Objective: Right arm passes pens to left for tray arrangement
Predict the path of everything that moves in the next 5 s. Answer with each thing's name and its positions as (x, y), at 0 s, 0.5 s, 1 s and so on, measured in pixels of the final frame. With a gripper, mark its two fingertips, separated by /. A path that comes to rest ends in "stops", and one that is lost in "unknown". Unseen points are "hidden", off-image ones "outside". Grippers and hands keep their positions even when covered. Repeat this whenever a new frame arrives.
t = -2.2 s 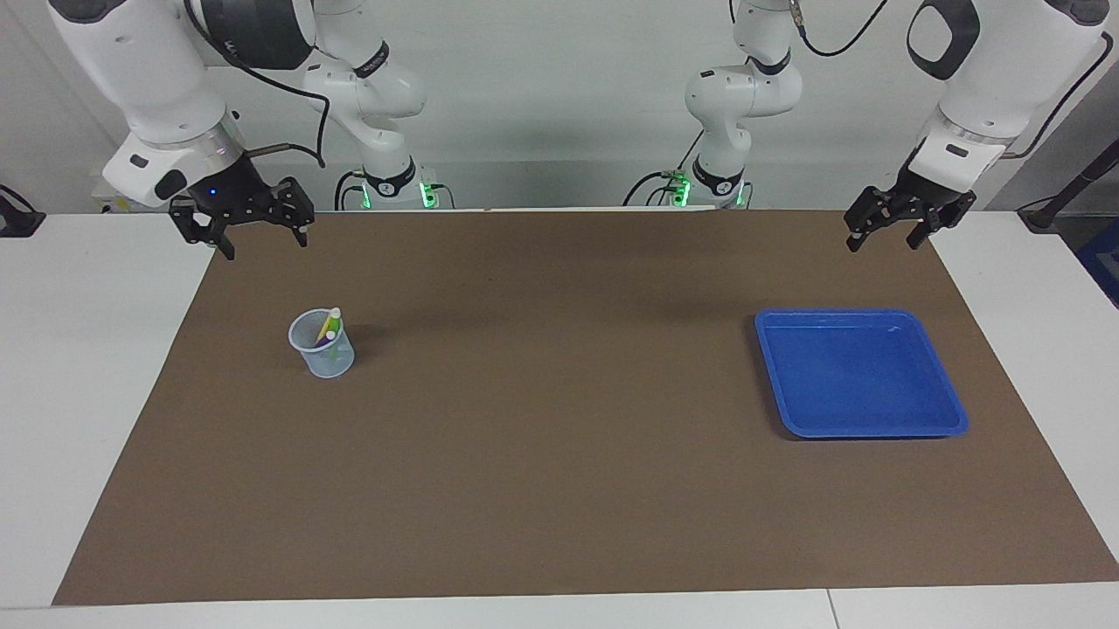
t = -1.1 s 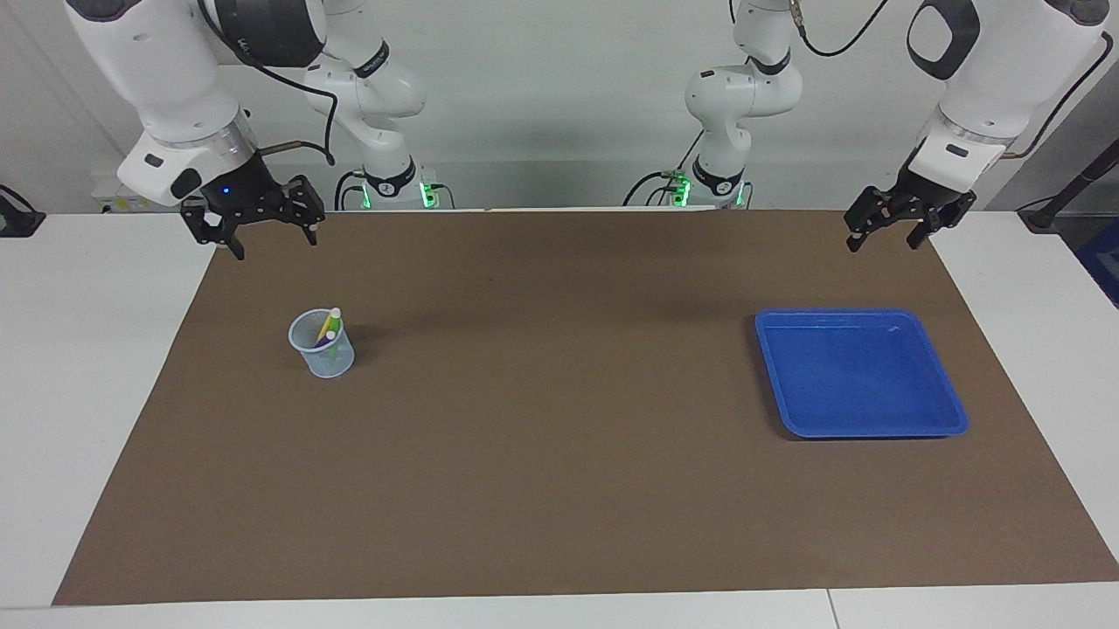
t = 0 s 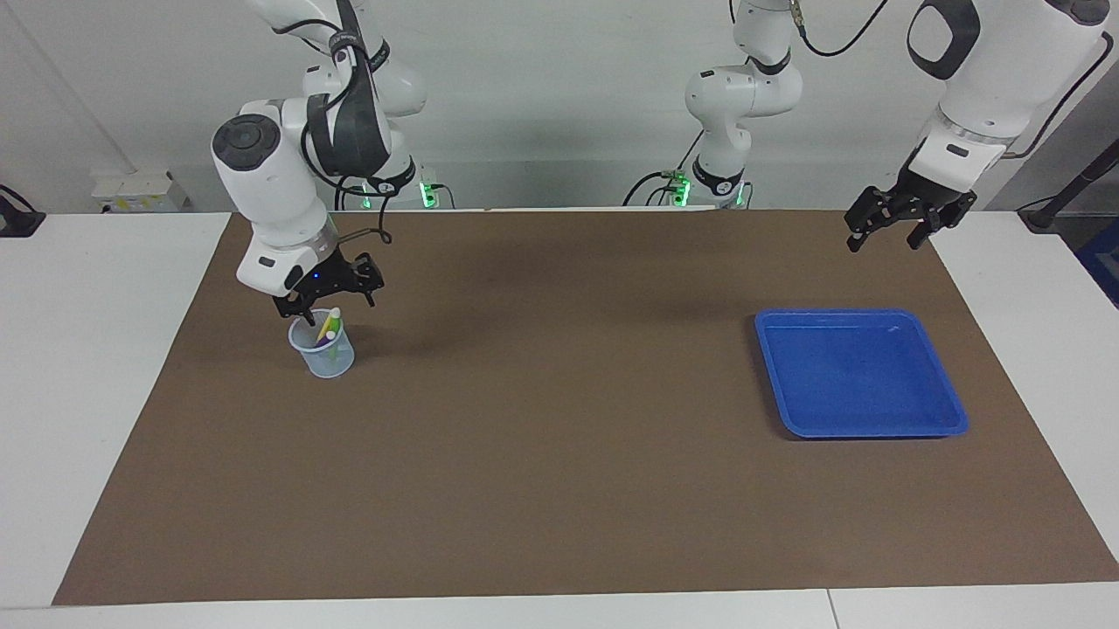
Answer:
yellow pen: (322, 334) (322, 334) (322, 334) (323, 335) (324, 335) (325, 335) (325, 335) (325, 334) (319, 327) (325, 308) (383, 270)
robot's left gripper: (855, 247)/(911, 244) (855, 247)/(911, 244) (864, 247)/(916, 243) (823, 256)/(864, 250) (775, 258)/(798, 249) (744, 256)/(752, 240) (709, 266)/(707, 246) (689, 261)/(691, 242) (678, 245)/(683, 224) (685, 245)/(684, 221) (700, 246)/(686, 220)
robot's right gripper: (315, 321)/(370, 303) (314, 319)/(357, 308) (328, 318)/(365, 310) (331, 321)/(353, 316) (330, 321)/(352, 315) (322, 323)/(344, 314) (324, 321)/(345, 313) (321, 319)/(333, 313) (311, 319)/(321, 314) (298, 287)/(309, 281) (357, 257)/(368, 251)

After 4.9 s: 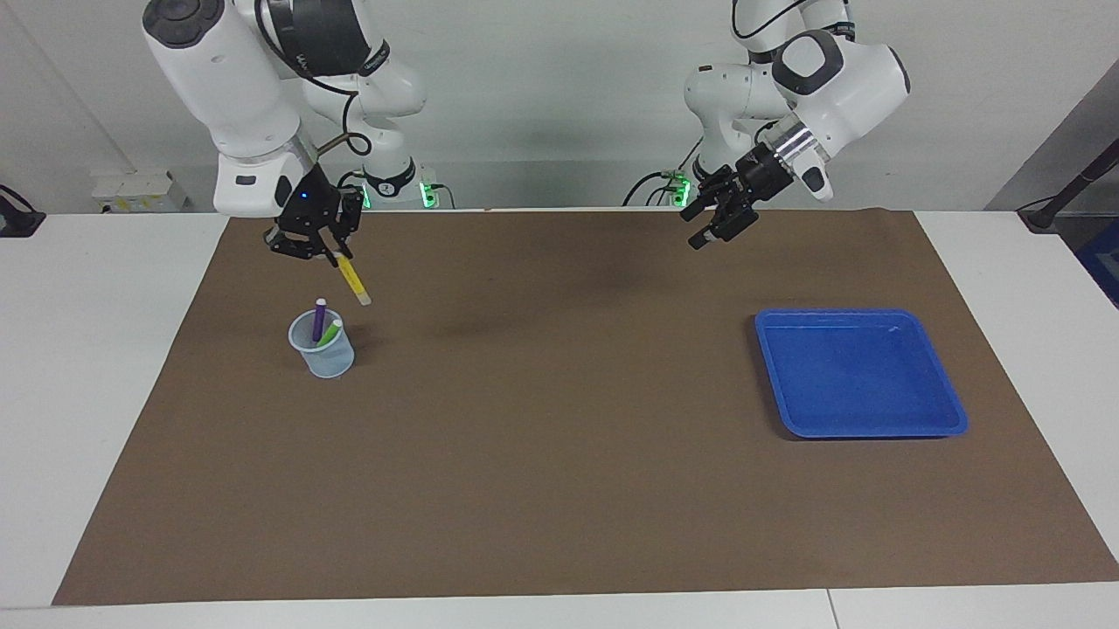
yellow pen: (351, 278) (458, 252) (550, 244) (620, 232) (625, 232) (626, 230) (625, 230) (624, 229) (624, 225) (675, 225) (710, 224)
robot's left gripper: (694, 245)/(684, 220) (702, 248)/(684, 221) (674, 244)/(656, 216) (653, 242)/(632, 216) (638, 239)/(616, 215) (621, 237)/(606, 220) (615, 235)/(611, 229) (613, 234)/(609, 229) (615, 234)/(613, 229) (664, 232)/(666, 228) (727, 226)/(733, 224)
robot's right gripper: (337, 262)/(347, 256) (434, 239)/(444, 234) (547, 228)/(556, 225) (598, 210)/(607, 208) (596, 212)/(605, 210) (598, 211)/(606, 209) (597, 211)/(606, 209) (596, 211)/(606, 209) (556, 217)/(602, 205) (438, 246)/(491, 231) (349, 297)/(394, 265)

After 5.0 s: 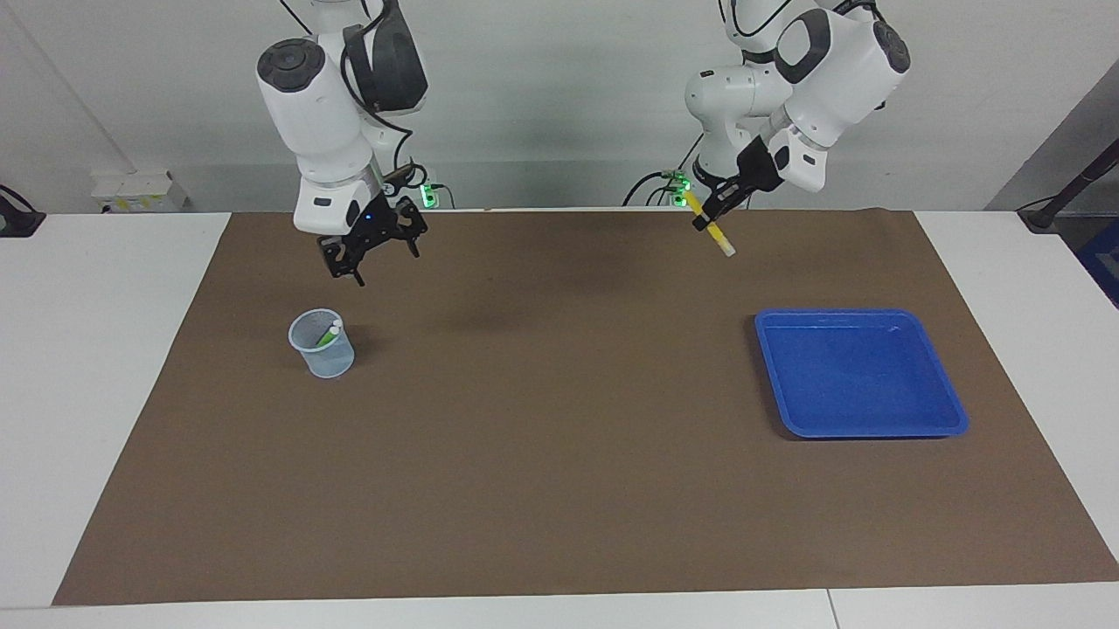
yellow pen: (710, 224) (794, 236) (799, 244) (797, 278) (800, 306) (798, 328) (797, 345) (797, 354) stops
purple pen: (324, 337) (324, 337) (324, 337) (324, 337) (324, 337) (324, 337) (324, 335) (324, 329) (327, 314) (339, 298) (403, 273)
robot's left gripper: (727, 226)/(733, 224) (780, 229)/(788, 228) (784, 243)/(792, 242) (786, 275)/(794, 274) (790, 304)/(798, 303) (788, 331)/(795, 330) (788, 347)/(796, 347) (787, 357)/(794, 357) (780, 358)/(799, 357) (775, 354)/(815, 350) (782, 346)/(824, 340)
robot's right gripper: (349, 297)/(394, 265) (321, 328)/(358, 297) (324, 326)/(354, 305) (328, 328)/(352, 314) (329, 339)/(356, 322) (323, 332)/(342, 321) (319, 332)/(342, 319) (322, 328)/(333, 323) (319, 324)/(329, 318) (326, 284)/(336, 278) (396, 267)/(406, 261)

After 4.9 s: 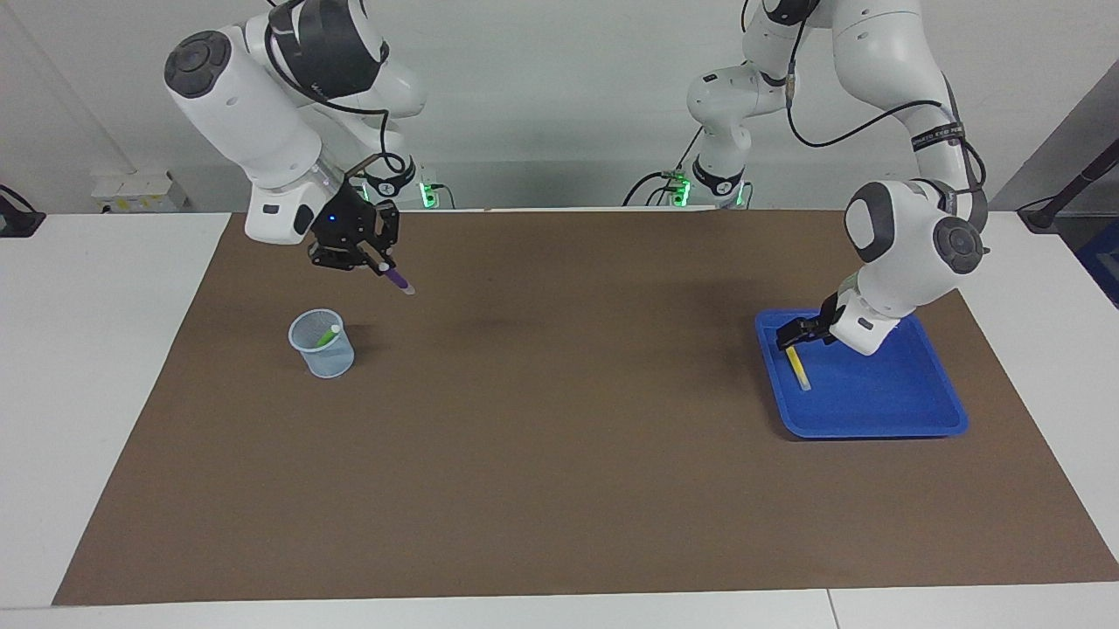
purple pen: (392, 274) (468, 264) (572, 264) (616, 259) (652, 254) stops
robot's left gripper: (782, 348)/(824, 342) (769, 323)/(805, 309) (763, 295)/(779, 268) (768, 302)/(753, 263) (735, 304)/(711, 263) (678, 299)/(655, 261) (685, 289)/(661, 252) (707, 274)/(680, 238) (693, 270)/(666, 233) (674, 269)/(649, 234) (660, 266)/(647, 246)
robot's right gripper: (383, 270)/(393, 264) (475, 258)/(484, 254) (561, 253)/(570, 251) (608, 243)/(615, 242) (632, 242)/(639, 241) stops

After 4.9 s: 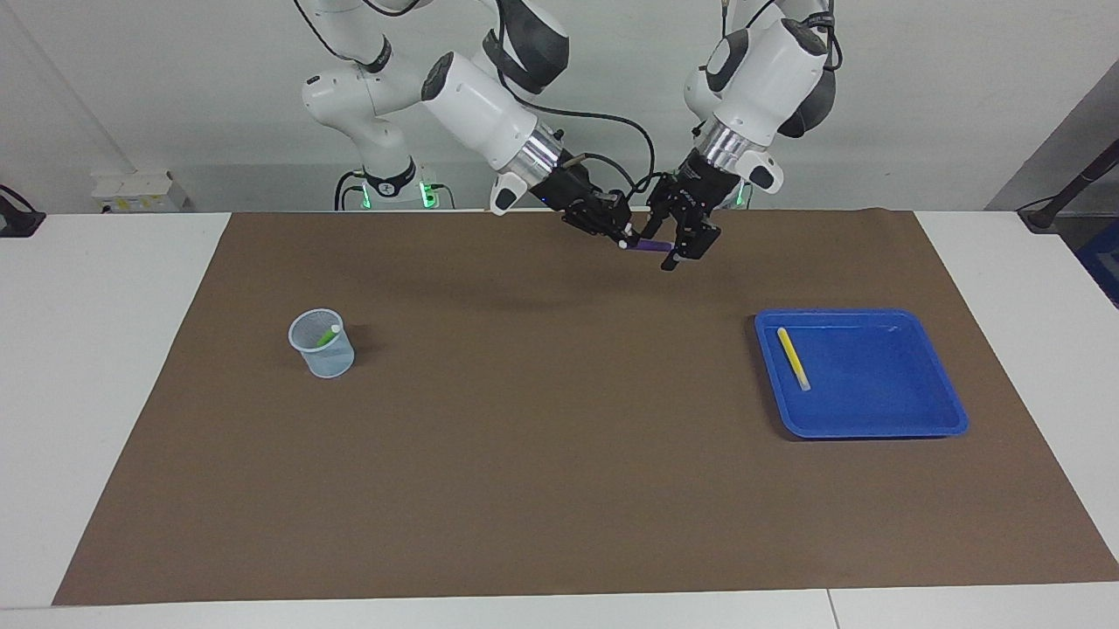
purple pen: (652, 246) (656, 246) (657, 245) (684, 236) (728, 229) (785, 237) (826, 254) (827, 291) (831, 332) (834, 348) (833, 354)
robot's left gripper: (663, 268)/(647, 243) (657, 261)/(653, 255) (654, 258)/(651, 251) (678, 252)/(678, 246) (737, 239)/(742, 236) (796, 239)/(803, 237) (817, 271)/(825, 270) (818, 307)/(827, 306) (825, 340)/(833, 339) (828, 361)/(836, 360) (827, 364)/(840, 362)
robot's right gripper: (630, 244)/(638, 243) (631, 242)/(638, 241) (624, 242)/(644, 239) (576, 252)/(619, 243) (466, 279)/(514, 258) (377, 313)/(418, 279) (323, 327)/(354, 287) (321, 340)/(345, 299) (324, 336)/(348, 304) (329, 337)/(348, 313) (328, 338)/(345, 316)

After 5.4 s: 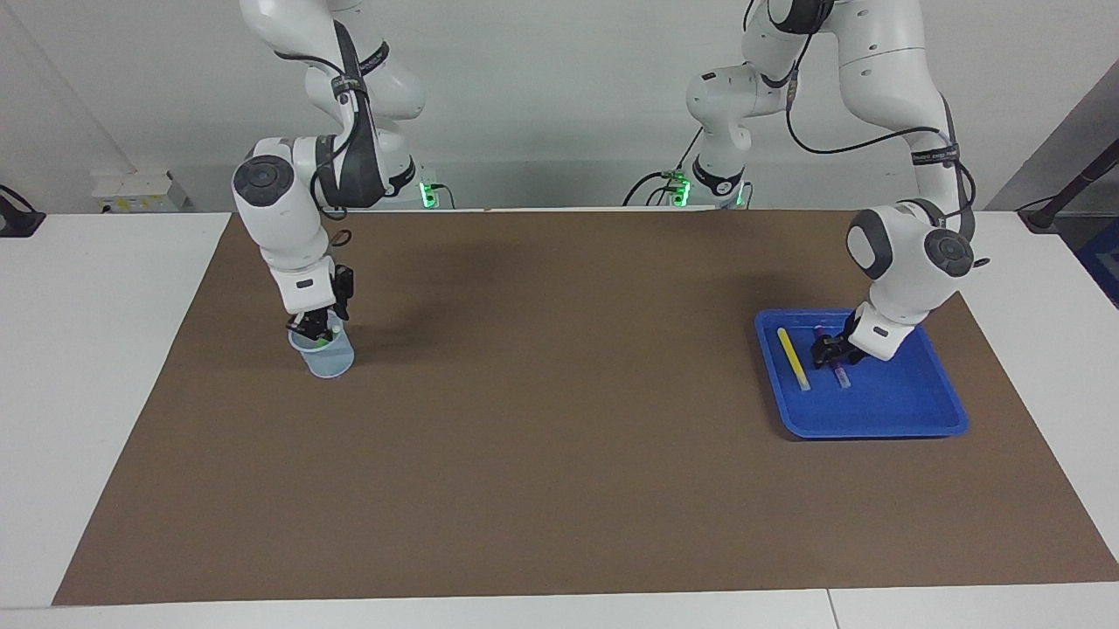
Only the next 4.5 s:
green pen: (325, 339) (322, 340) (320, 340) (359, 301) (418, 272) (480, 264) (573, 260) (657, 249) (672, 244) (677, 244)
robot's left gripper: (815, 367)/(852, 362) (808, 373)/(848, 361) (820, 358)/(861, 346) (812, 333)/(849, 318) (790, 293)/(827, 280) (780, 270)/(793, 242) (771, 263)/(760, 222) (736, 272)/(716, 230) (717, 273)/(689, 234) (694, 270)/(674, 245)
robot's right gripper: (328, 338)/(342, 321) (331, 335)/(337, 327) (319, 340)/(326, 331) (355, 296)/(363, 288) (427, 273)/(437, 267) (493, 271)/(502, 269) (578, 266)/(586, 266) (631, 249)/(639, 248) (643, 243)/(651, 242) (645, 242)/(652, 241)

